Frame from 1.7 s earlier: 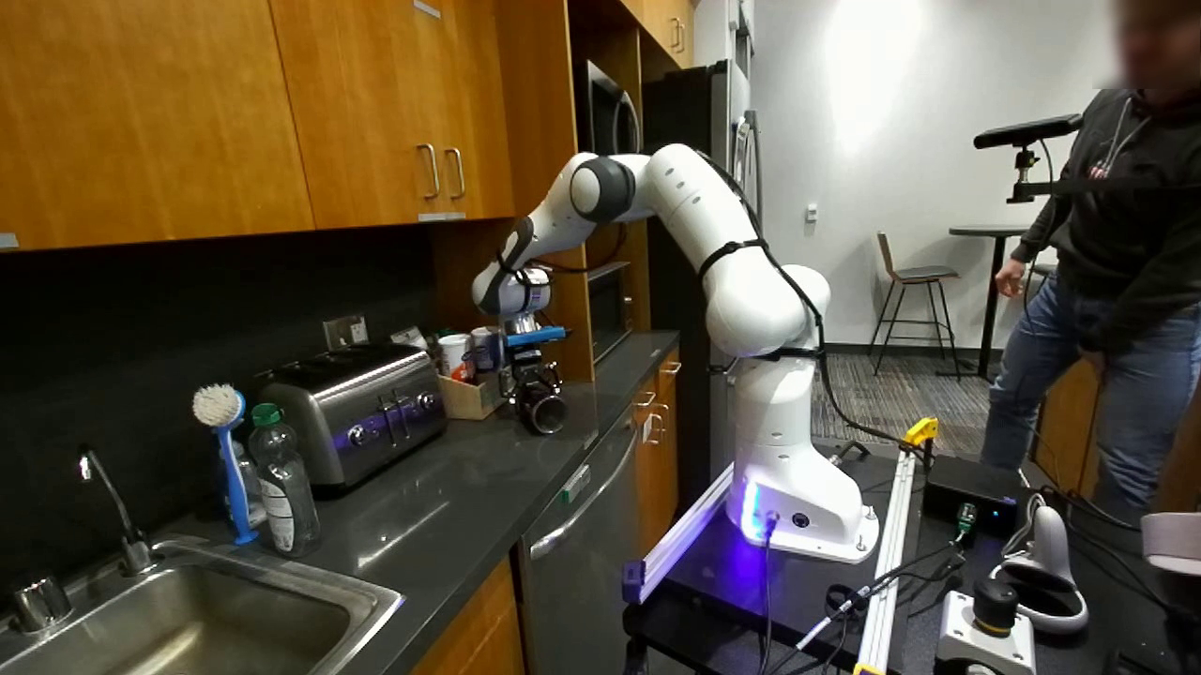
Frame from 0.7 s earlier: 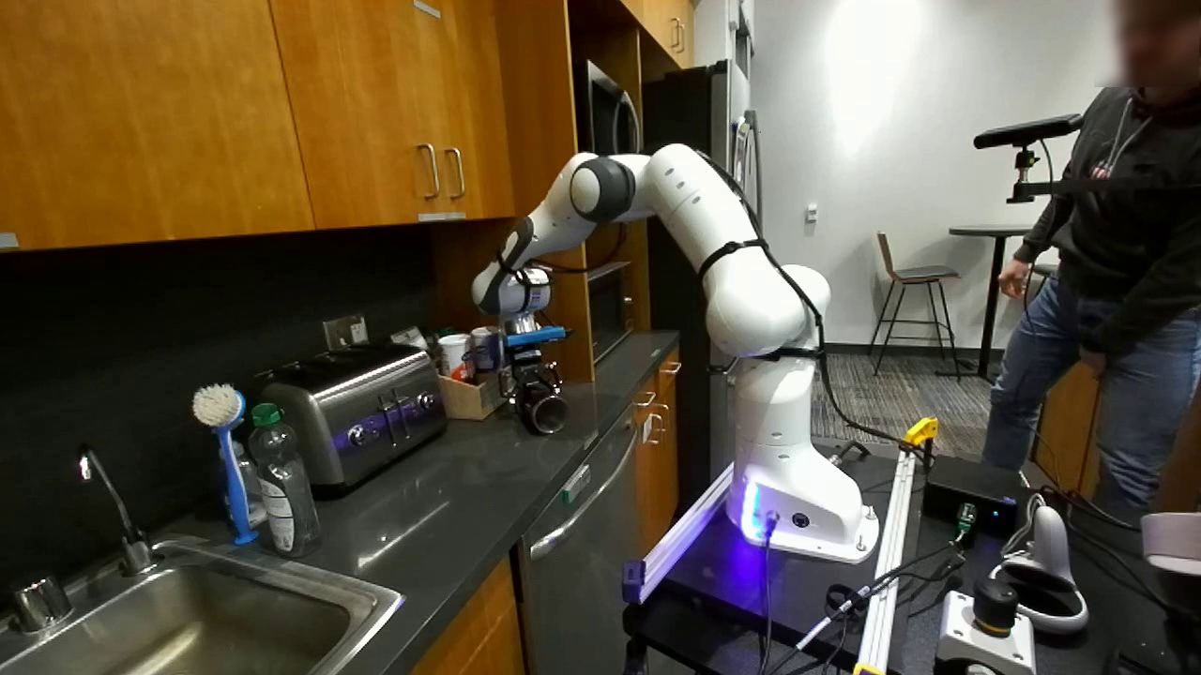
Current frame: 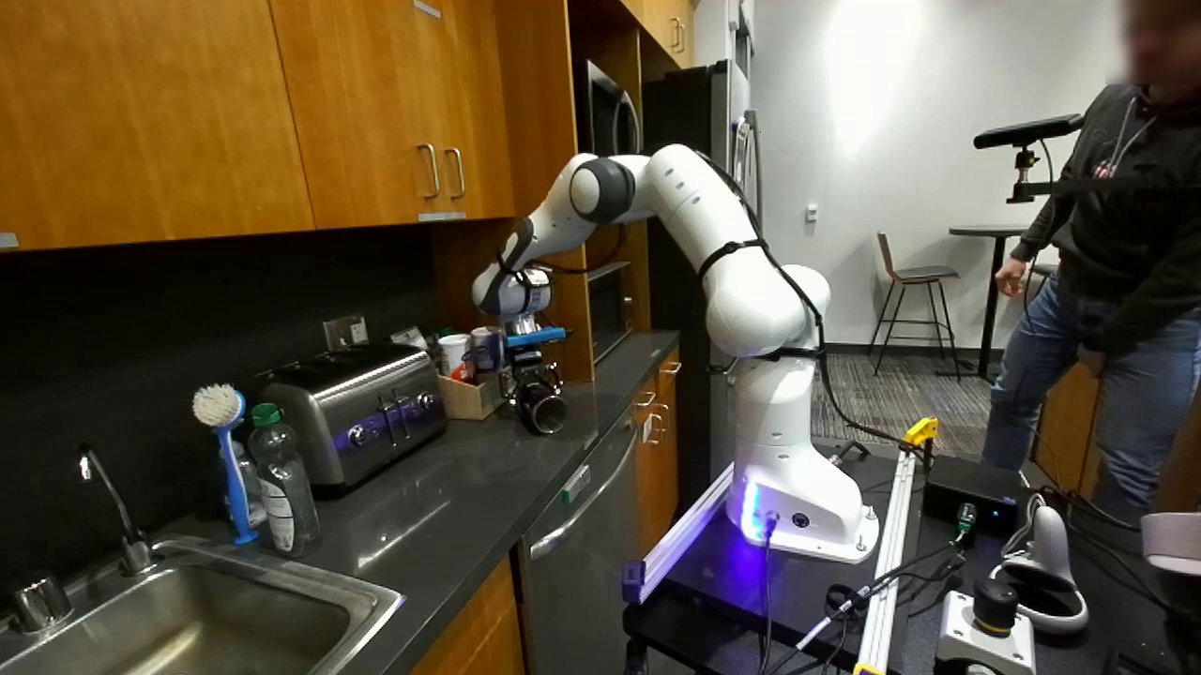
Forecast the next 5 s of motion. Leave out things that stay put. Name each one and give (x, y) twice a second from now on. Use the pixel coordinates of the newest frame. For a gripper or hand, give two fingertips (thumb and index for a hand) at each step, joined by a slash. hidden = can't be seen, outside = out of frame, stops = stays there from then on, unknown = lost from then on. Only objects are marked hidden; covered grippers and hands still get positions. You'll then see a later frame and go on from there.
purple metal bottle: (542, 407) (547, 405) (583, 389) (606, 362) (607, 347) (603, 340) (603, 334) (604, 330) (607, 340) stops
hand on the left: (1015, 292)/(1006, 294) (1015, 292)/(1006, 294) (1014, 294)/(1004, 296) (1013, 296)/(1003, 298) (1013, 297)/(1003, 299) (1013, 297)/(1004, 299) (1013, 297)/(1003, 298) (1012, 298)/(1002, 298) (1008, 300)/(999, 301) (987, 310)/(976, 311) (962, 321)/(951, 321)
hand on the right: (1081, 356)/(1094, 377) (1084, 359)/(1097, 382) (1081, 360)/(1096, 384) (1080, 362)/(1096, 389) (1079, 363)/(1096, 391) (1079, 364)/(1096, 393) (1080, 364)/(1097, 394) (1081, 366)/(1098, 396) (1076, 362)/(1091, 391) (1066, 368)/(1078, 390) (1056, 374)/(1064, 390)
gripper: (555, 404)/(522, 412) (554, 406)/(526, 413) (591, 396)/(567, 407) (620, 366)/(603, 377) (618, 349)/(607, 364) (614, 339)/(608, 355) (611, 334)/(607, 350) (611, 329)/(609, 345) (613, 339)/(611, 356) stops

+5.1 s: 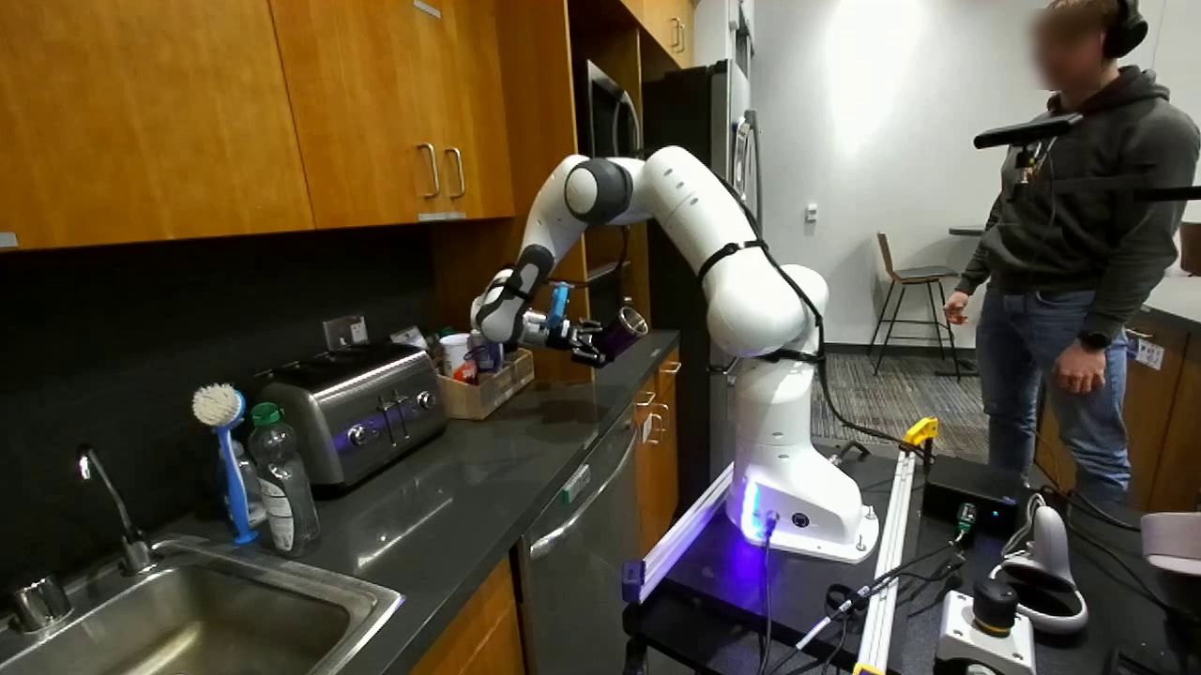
purple metal bottle: (616, 337) (613, 325) (608, 309) (608, 307) (608, 306) (608, 304) (605, 305) (602, 306) (601, 312) stops
hand on the left: (959, 323)/(948, 323) (958, 271)/(948, 269) (1010, 79)/(1004, 67) (988, 162)/(981, 154) (967, 246)/(958, 241) (948, 324)/(937, 323) (951, 324)/(939, 324) stops
hand on the right: (1055, 375)/(1062, 390) (1040, 364)/(1048, 381) (1034, 358)/(1042, 371) stops
gripper: (616, 337)/(615, 356) (613, 318)/(615, 343) (609, 298)/(619, 325) (607, 290)/(625, 312) (602, 290)/(622, 311) (601, 292)/(623, 311) (601, 295)/(622, 305) (600, 313)/(619, 320) (598, 319)/(617, 326) stops

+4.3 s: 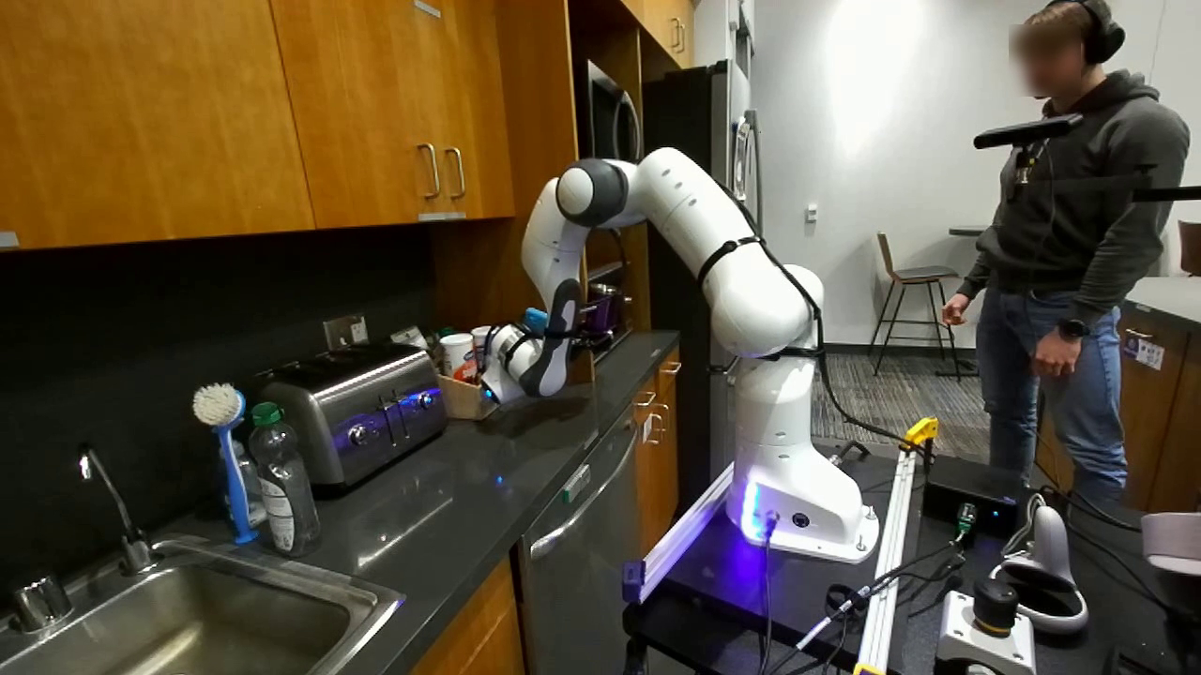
purple metal bottle: (600, 315) (598, 318) (595, 322) (593, 329) (593, 349) (594, 365) stops

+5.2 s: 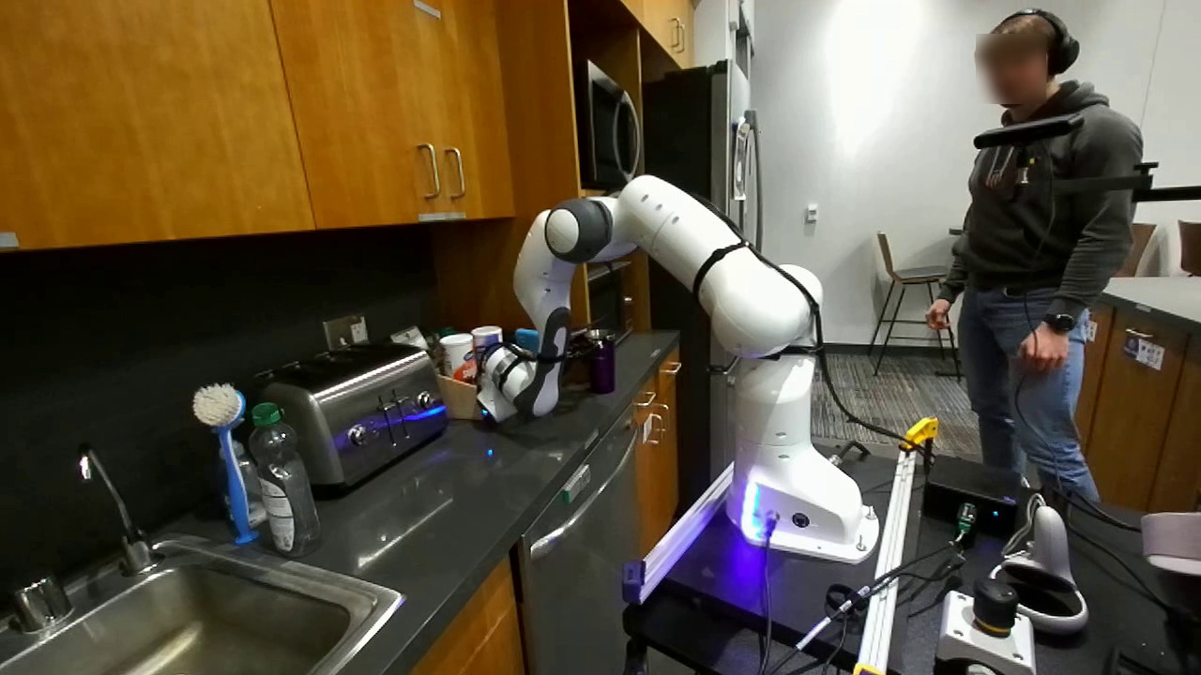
hand on the left: (942, 328)/(931, 328) outside outside outside outside outside (534, 219)/(523, 212) (474, 298)/(451, 296) (458, 319)/(439, 316) (445, 336)/(430, 332) (445, 336)/(429, 334)
hand on the right: (1019, 352)/(1028, 369) (988, 367)/(997, 383) (956, 382)/(966, 397) (926, 388)/(935, 402) (896, 388)/(906, 401) (868, 389)/(877, 400) (853, 393)/(860, 405) (846, 390)/(853, 401) (840, 386)/(847, 397) stops
gripper: (585, 333)/(605, 336) (583, 325)/(606, 329) (577, 314)/(605, 318) (578, 313)/(606, 317) (578, 313)/(606, 317) (564, 326)/(596, 327) (549, 335)/(582, 332) stops

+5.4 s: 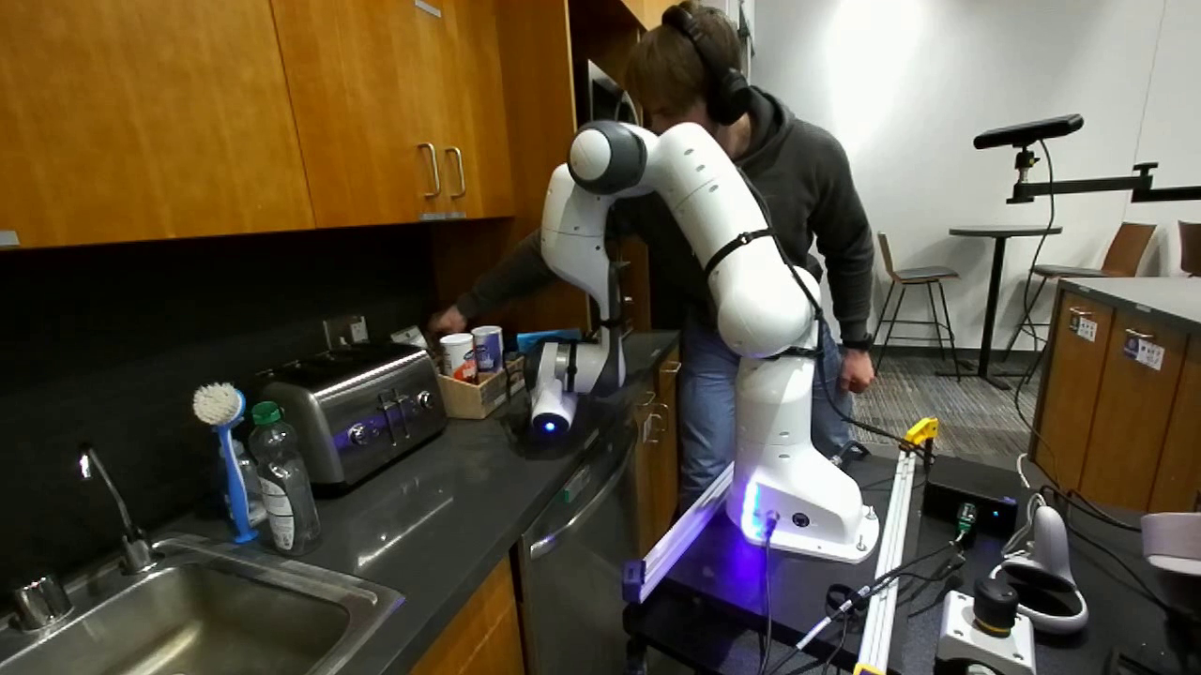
brown syrup bottle: hidden hidden hidden hidden hidden hidden hidden (435, 345) (456, 315) (487, 270) (518, 225)
hand on the left: (445, 336)/(428, 334) (445, 336)/(430, 334) (446, 337)/(431, 335) (447, 337)/(432, 336) (447, 337)/(432, 336) (447, 336)/(431, 334) (447, 334)/(430, 332) (447, 331)/(428, 329) (469, 299)/(451, 293) (503, 253)/(487, 241) (537, 206)/(522, 189)
hand on the right: (839, 381)/(846, 392) (839, 381)/(846, 392) (834, 382)/(842, 394) (831, 383)/(840, 396) (831, 383)/(840, 396) (830, 384)/(838, 397) (827, 387)/(835, 401) (825, 391)/(832, 404) (836, 394)/(844, 407) (853, 398)/(862, 411) (871, 401)/(880, 414)

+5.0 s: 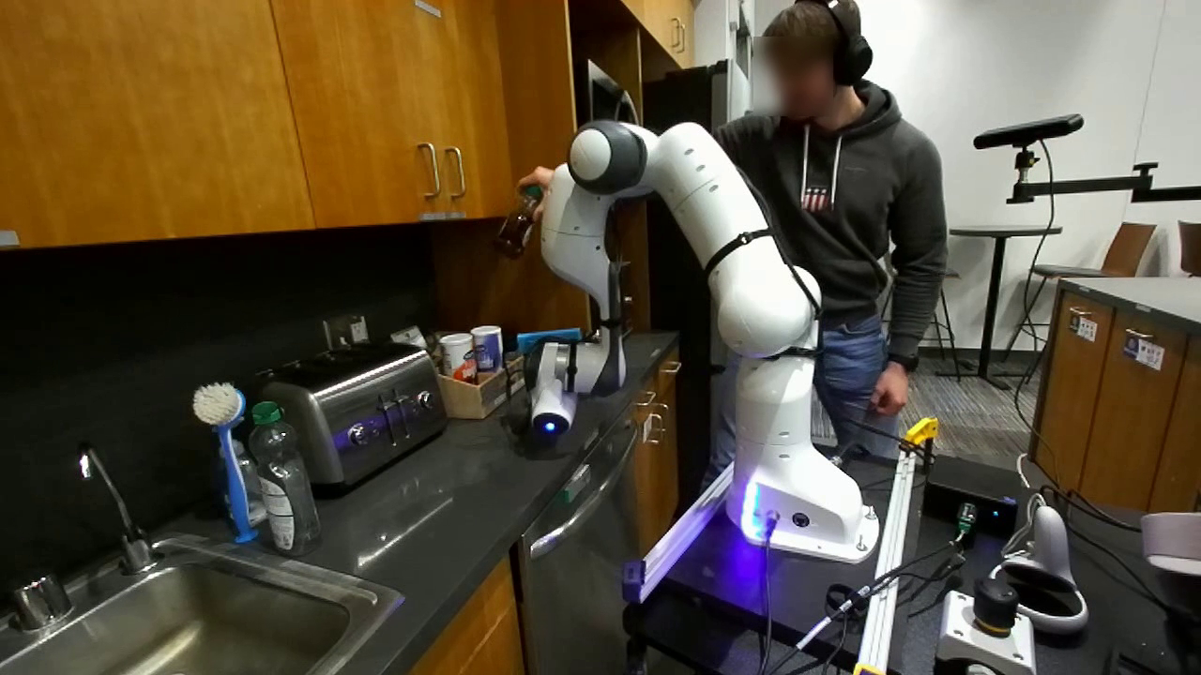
brown syrup bottle: (518, 225) (500, 251) (482, 277) (477, 281) (480, 271) (488, 259) (520, 244) hidden hidden hidden (996, 231)
hand on the left: (537, 206)/(522, 189) (516, 235)/(501, 218) (494, 264)/(479, 247) (489, 269)/(473, 252) (493, 259)/(475, 240) (501, 245)/(483, 226) (531, 216)/(517, 200) (640, 174)/(627, 162) (767, 164)/(759, 156) (875, 182)/(877, 181) (982, 200)/(994, 207)
hand on the right: (871, 401)/(880, 414) (872, 397)/(881, 409) (872, 392)/(882, 403) (781, 354)/(784, 364) (629, 293)/(620, 303) (524, 270)/(506, 284) (519, 270)/(498, 285) (608, 242)/(585, 251) (732, 223)/(715, 229) (856, 215)/(851, 224) (980, 207)/(988, 218)

